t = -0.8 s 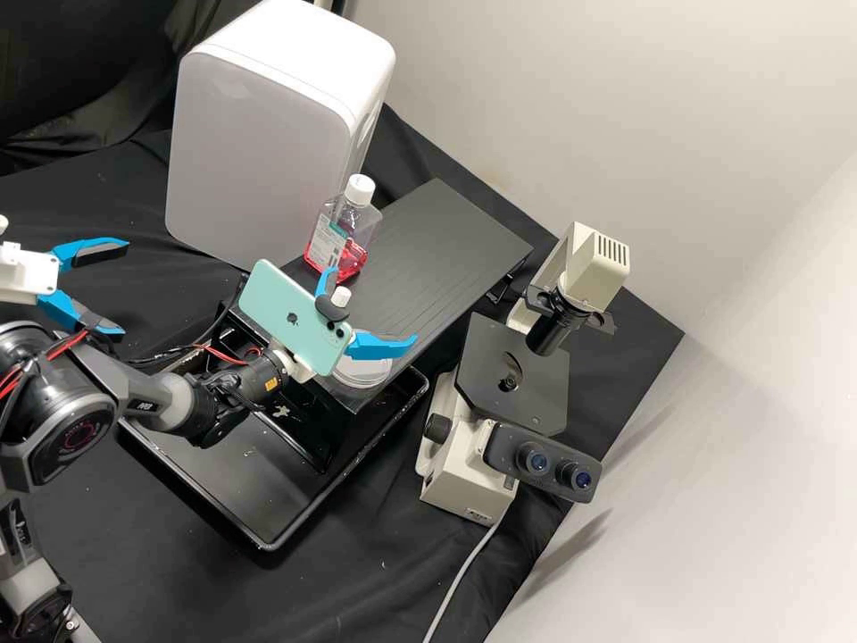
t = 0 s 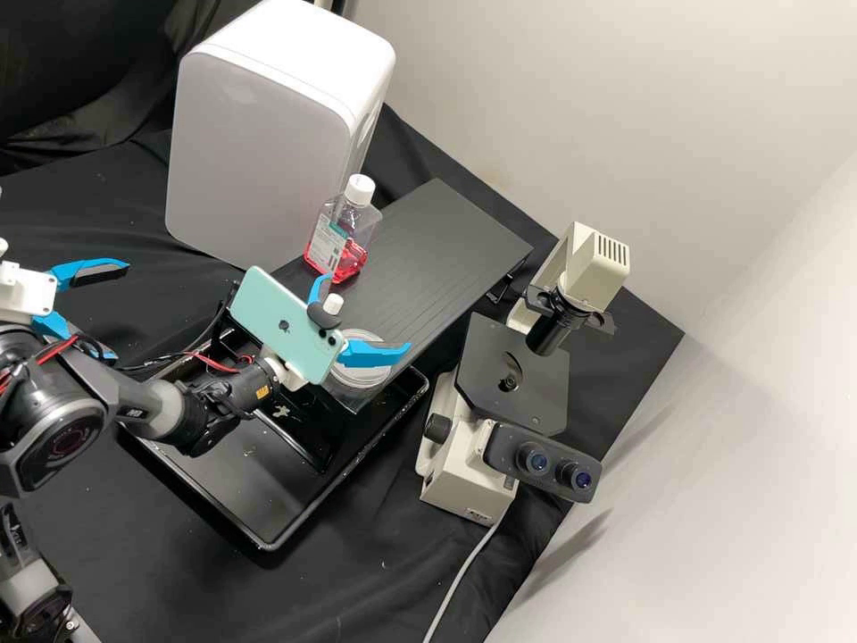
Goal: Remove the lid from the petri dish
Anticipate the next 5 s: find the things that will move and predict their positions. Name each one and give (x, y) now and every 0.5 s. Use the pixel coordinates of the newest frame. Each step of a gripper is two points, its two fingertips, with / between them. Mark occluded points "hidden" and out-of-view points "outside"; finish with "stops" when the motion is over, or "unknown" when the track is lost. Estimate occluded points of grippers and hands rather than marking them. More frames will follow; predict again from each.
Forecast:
clear petri dish lid: (360, 356) (360, 356) (360, 356) (360, 356) (360, 356) (360, 356) (360, 355) (359, 354) (352, 347) (357, 340) (350, 325)
robot's left gripper: (103, 356)/(118, 268) (100, 365)/(117, 273) (99, 370)/(117, 278) (98, 370)/(117, 279) (98, 376)/(118, 283) (99, 377)/(119, 284) stops
robot's right gripper: (406, 350)/(332, 281) (400, 384)/(330, 309) (396, 393)/(328, 318) (390, 376)/(344, 326) (391, 374)/(345, 324) (391, 373)/(344, 324) (384, 361)/(337, 312) (391, 354)/(343, 302) (351, 310)/(295, 268) (342, 317)/(287, 277) (352, 331)/(270, 272)

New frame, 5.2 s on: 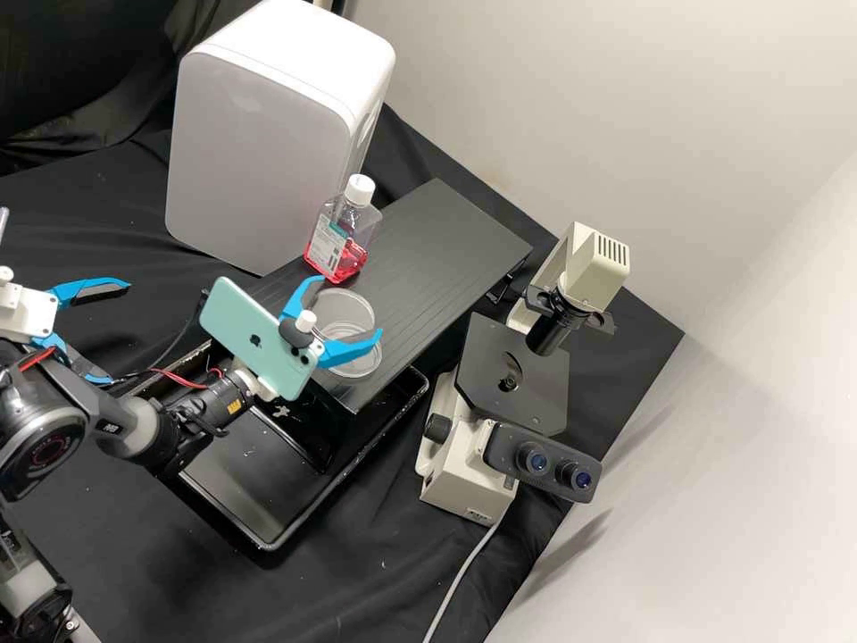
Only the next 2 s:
clear petri dish lid: (343, 316) (317, 296) (312, 304) stops
robot's right gripper: (373, 333)/(322, 285) (352, 313)/(297, 269) (342, 319)/(287, 279) (352, 331)/(270, 272) (352, 331)/(270, 272)

